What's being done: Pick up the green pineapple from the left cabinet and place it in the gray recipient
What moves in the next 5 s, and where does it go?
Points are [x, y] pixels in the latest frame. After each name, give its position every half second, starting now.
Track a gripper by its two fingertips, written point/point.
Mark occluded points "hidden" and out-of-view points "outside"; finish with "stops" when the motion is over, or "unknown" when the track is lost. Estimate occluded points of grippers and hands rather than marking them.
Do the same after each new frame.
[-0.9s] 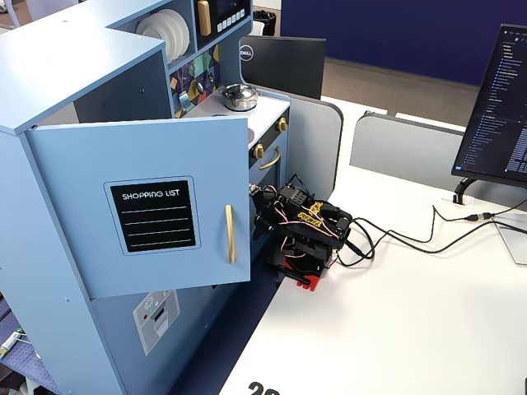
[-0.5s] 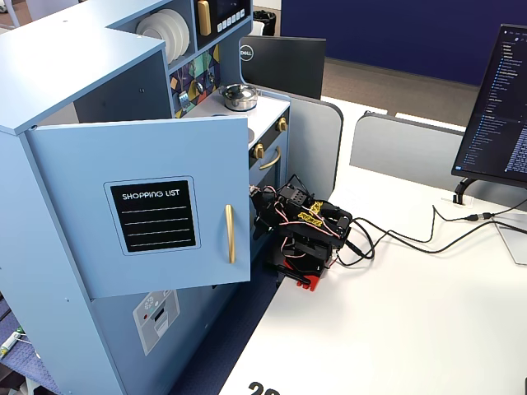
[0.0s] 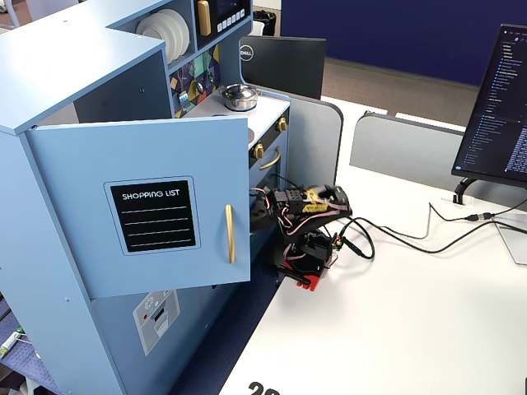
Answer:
black robot gripper: [231, 238]/[231, 230] [209, 225]/[212, 211] [196, 229]/[200, 214] [188, 229]/[193, 215] [185, 225]/[189, 215] [181, 222]/[184, 214] [205, 188]/[209, 180] [217, 152]/[221, 145] [207, 136]/[212, 127] [196, 151]/[202, 139] [211, 153]/[216, 141]

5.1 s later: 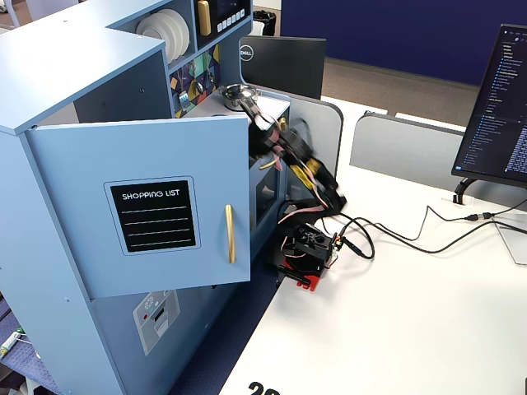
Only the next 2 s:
black robot gripper: [214, 154]/[219, 142] [243, 230]/[242, 223] [246, 245]/[245, 240] [249, 243]/[248, 238] [252, 240]/[251, 236]

